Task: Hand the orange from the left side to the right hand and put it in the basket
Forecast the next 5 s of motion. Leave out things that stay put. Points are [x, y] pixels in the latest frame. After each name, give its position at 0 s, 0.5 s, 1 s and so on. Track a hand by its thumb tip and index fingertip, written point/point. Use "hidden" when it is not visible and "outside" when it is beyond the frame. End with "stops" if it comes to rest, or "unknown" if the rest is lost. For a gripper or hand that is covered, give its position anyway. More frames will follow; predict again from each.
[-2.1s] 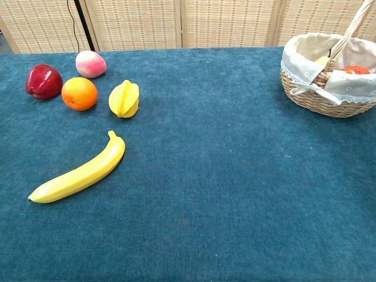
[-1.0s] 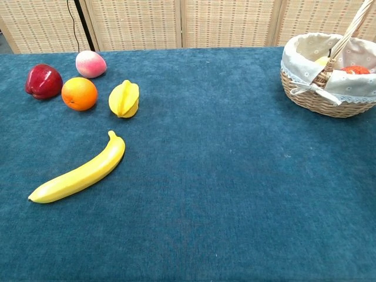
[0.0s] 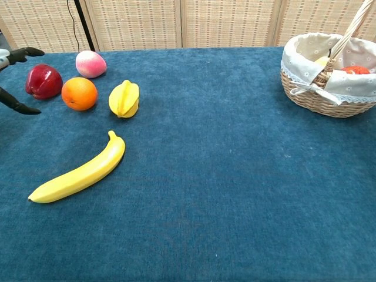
orange: [79, 94] [79, 94] [78, 95] [91, 89] [128, 75] [190, 105] [224, 131] [227, 149] [226, 148] [226, 172] [226, 178]
left robot hand: [40, 112]/[44, 53] [69, 115]/[74, 68] [80, 117]/[84, 79] [96, 112]/[100, 73] [132, 105]/[142, 56] [189, 133]/[201, 85] [222, 158]/[234, 112] [222, 172]/[237, 123] [192, 148]/[215, 78] [86, 124]/[107, 37] [26, 125]/[43, 31]

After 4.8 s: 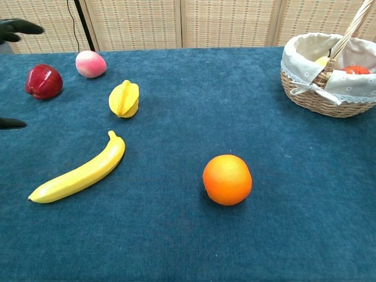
orange: [227, 180] [225, 175] [226, 172] [226, 172] [226, 172] [229, 184] [246, 175] [305, 129] [365, 78] hidden hidden
right robot hand: outside [375, 167]/[365, 75] [318, 236]/[274, 137] [264, 213]/[237, 126] [224, 211]/[206, 128] [207, 216]/[196, 156] [217, 196]/[217, 161] [273, 151]/[277, 120] [336, 99]/[341, 71] outside outside

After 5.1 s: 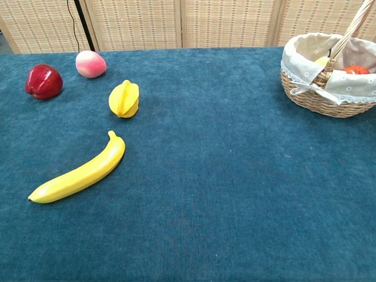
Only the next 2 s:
orange: hidden [372, 51] [358, 68] hidden hidden
right robot hand: outside [356, 49]/[368, 31] [354, 59]/[358, 36] [366, 70]/[361, 37] outside

